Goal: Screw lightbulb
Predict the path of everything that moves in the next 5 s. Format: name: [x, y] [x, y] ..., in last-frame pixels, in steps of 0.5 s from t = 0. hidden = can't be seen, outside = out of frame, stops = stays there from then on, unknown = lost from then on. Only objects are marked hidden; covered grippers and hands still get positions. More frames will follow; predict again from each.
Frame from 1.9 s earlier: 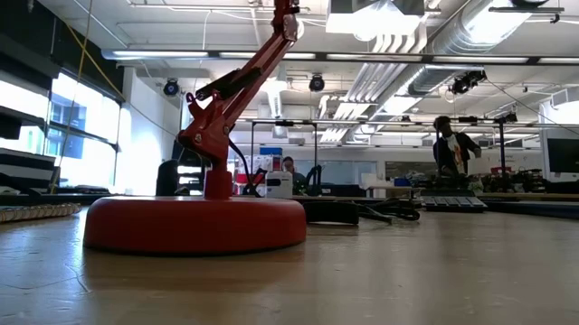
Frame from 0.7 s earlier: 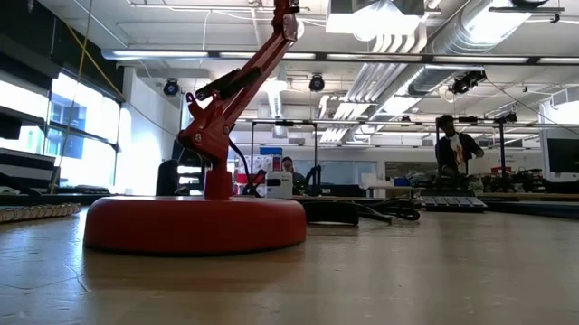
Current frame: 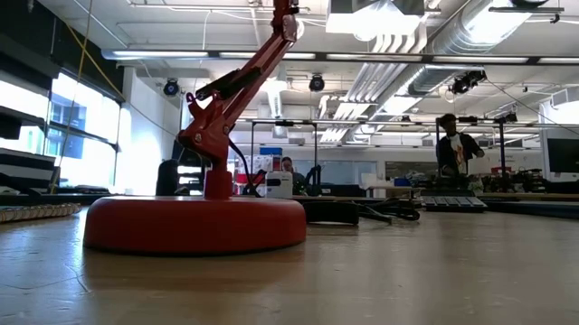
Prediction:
red articulated desk lamp: [208, 181] [208, 181] [208, 181] [209, 181] [208, 181] [203, 184] [219, 192] [277, 190] [259, 195] stops

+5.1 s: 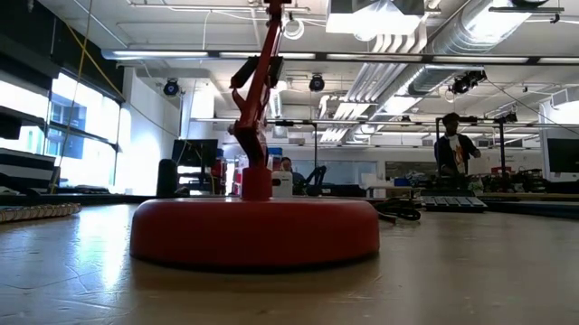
red articulated desk lamp: [255, 195] [254, 195] [204, 217] [201, 220] stops

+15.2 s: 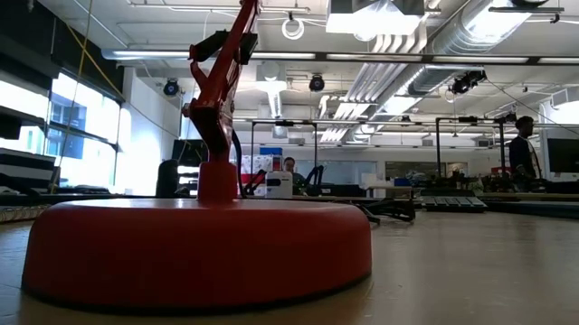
red articulated desk lamp: [201, 221] [201, 221] [201, 221] [201, 221] [194, 220] [159, 215] [150, 213] [141, 204] [132, 176] [138, 193] [143, 207]

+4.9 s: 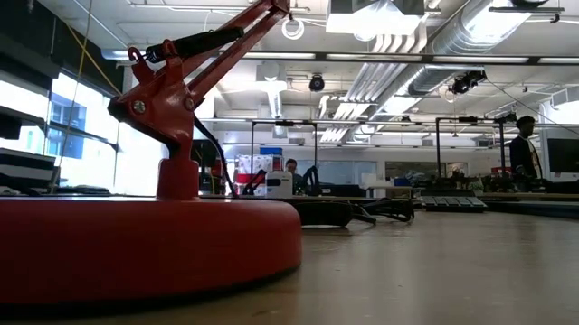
red articulated desk lamp: [143, 209] [142, 200] [147, 209] [155, 218] [167, 226] [204, 238] [206, 238] [207, 238] [204, 243] [237, 261] [244, 247]

